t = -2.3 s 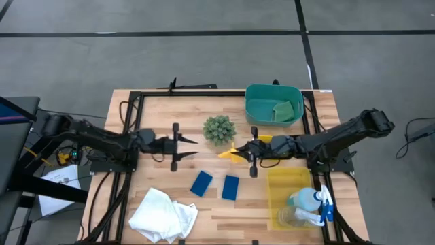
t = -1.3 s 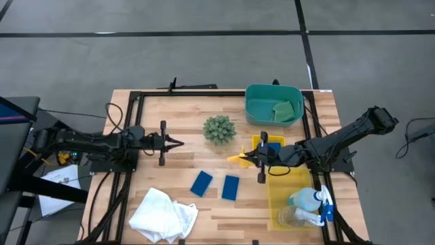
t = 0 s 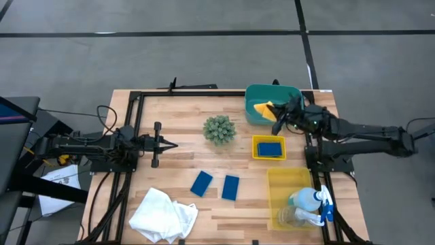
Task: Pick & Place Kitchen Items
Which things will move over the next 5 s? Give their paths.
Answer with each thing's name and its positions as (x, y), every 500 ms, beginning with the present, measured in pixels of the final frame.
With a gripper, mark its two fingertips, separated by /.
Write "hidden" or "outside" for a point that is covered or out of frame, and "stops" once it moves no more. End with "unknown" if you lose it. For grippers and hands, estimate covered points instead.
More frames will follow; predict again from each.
yellow cloth: (266, 110) (273, 104) (274, 104) (273, 104) (270, 111) (269, 115) stops
robot's right gripper: (267, 105)/(267, 105) (274, 98)/(274, 98) (275, 99)/(275, 99) (274, 99)/(274, 99) (274, 99)/(276, 98) (270, 101)/(279, 96) (267, 107)/(274, 101) (266, 121)/(273, 117) (272, 121)/(281, 118) (274, 124)/(281, 121) (271, 120)/(272, 120)

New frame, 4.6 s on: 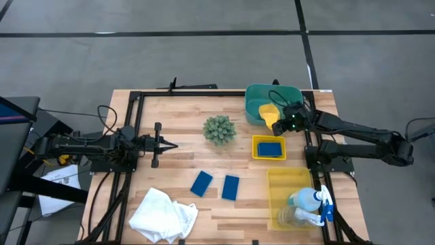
robot's left gripper: (178, 146)/(178, 146) (178, 146)/(178, 146) (178, 146)/(178, 146) (178, 146)/(178, 146) (178, 146)/(178, 146) (179, 147)/(179, 147) (179, 146)/(179, 146) (179, 145)/(179, 147) (184, 163)/(181, 171) (193, 180)/(190, 186) (195, 190)/(191, 195)
robot's right gripper: (274, 124)/(279, 122) (271, 117)/(271, 117) (277, 108)/(277, 108) (284, 105)/(284, 105) (283, 105)/(283, 105) (281, 105)/(290, 101) (279, 111)/(286, 105) stops

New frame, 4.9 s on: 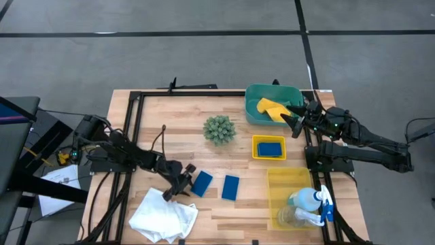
blue sponge: (201, 184) (203, 186) (204, 182) (203, 179) (201, 176) (205, 167) (217, 148) (238, 146) (241, 148) stops
robot's left gripper: (195, 191)/(190, 197) (197, 192)/(193, 197) (196, 188)/(195, 190) (196, 184)/(196, 184) (189, 185)/(189, 185) (193, 171)/(193, 171) (207, 155)/(207, 155) (228, 152)/(228, 152) (232, 154)/(232, 154) stops
robot's right gripper: (280, 114)/(285, 107) (280, 114)/(285, 107) (280, 114)/(285, 107) (279, 117)/(283, 109) (278, 132)/(278, 120) (275, 131)/(275, 120) (263, 129)/(264, 121) (259, 133)/(261, 126) (252, 140)/(255, 132) (246, 146)/(248, 137) (246, 145)/(246, 142)

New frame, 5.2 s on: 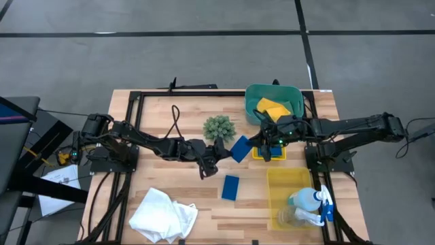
blue sponge: (241, 149) (243, 144) (253, 139) (262, 140) (267, 142) (269, 144) stops
robot's left gripper: (232, 154)/(232, 154) (225, 141)/(224, 144) (206, 126)/(206, 128) (190, 111)/(191, 113) (186, 102)/(188, 104) stops
robot's right gripper: (246, 143)/(246, 143) (249, 138)/(249, 138) (259, 134)/(259, 134) (271, 137)/(271, 137) (275, 141)/(275, 141) (277, 143)/(277, 143) (277, 144)/(277, 144) (277, 145)/(277, 145) (275, 145)/(278, 146) stops

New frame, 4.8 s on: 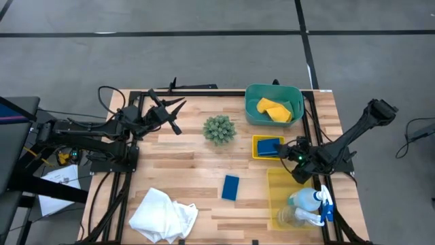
robot's left gripper: (185, 98)/(187, 100) (187, 101)/(189, 103) (188, 101)/(189, 104) (188, 101)/(189, 104) (188, 102)/(189, 105) (188, 104)/(190, 106) (200, 128)/(201, 131) (219, 153)/(219, 161) (200, 172)/(198, 180) (179, 201)/(175, 209) (179, 203)/(173, 213)
robot's right gripper: (273, 144)/(279, 145) (275, 144)/(282, 144) (275, 140)/(281, 139) (278, 131)/(286, 125) (285, 118)/(295, 111) (287, 117)/(296, 109) (291, 113)/(301, 105) (293, 111)/(303, 104) (292, 112)/(302, 104) (291, 115)/(300, 106) (289, 117)/(298, 108)

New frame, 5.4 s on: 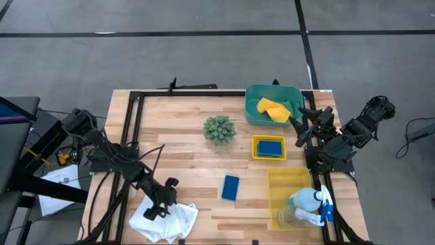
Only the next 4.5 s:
white cloth: (163, 217) (164, 219) (164, 219) (170, 212) (180, 197) (198, 170) (213, 143) (226, 118) (230, 107) (233, 98)
robot's left gripper: (176, 206)/(169, 215) (174, 206)/(169, 215) (175, 205)/(172, 210) (174, 205)/(174, 206) (182, 192)/(182, 192) (201, 154)/(201, 154) (198, 129)/(198, 129) (216, 101)/(216, 101) (234, 107)/(234, 107) (237, 101)/(237, 101)
robot's right gripper: (289, 117)/(298, 108) (289, 117)/(298, 109) (289, 117)/(298, 109) (289, 117)/(297, 109) (289, 118)/(297, 109) (289, 118)/(297, 109) (288, 117)/(297, 109) (276, 120)/(286, 111) (250, 130)/(256, 117) (248, 141)/(252, 127)

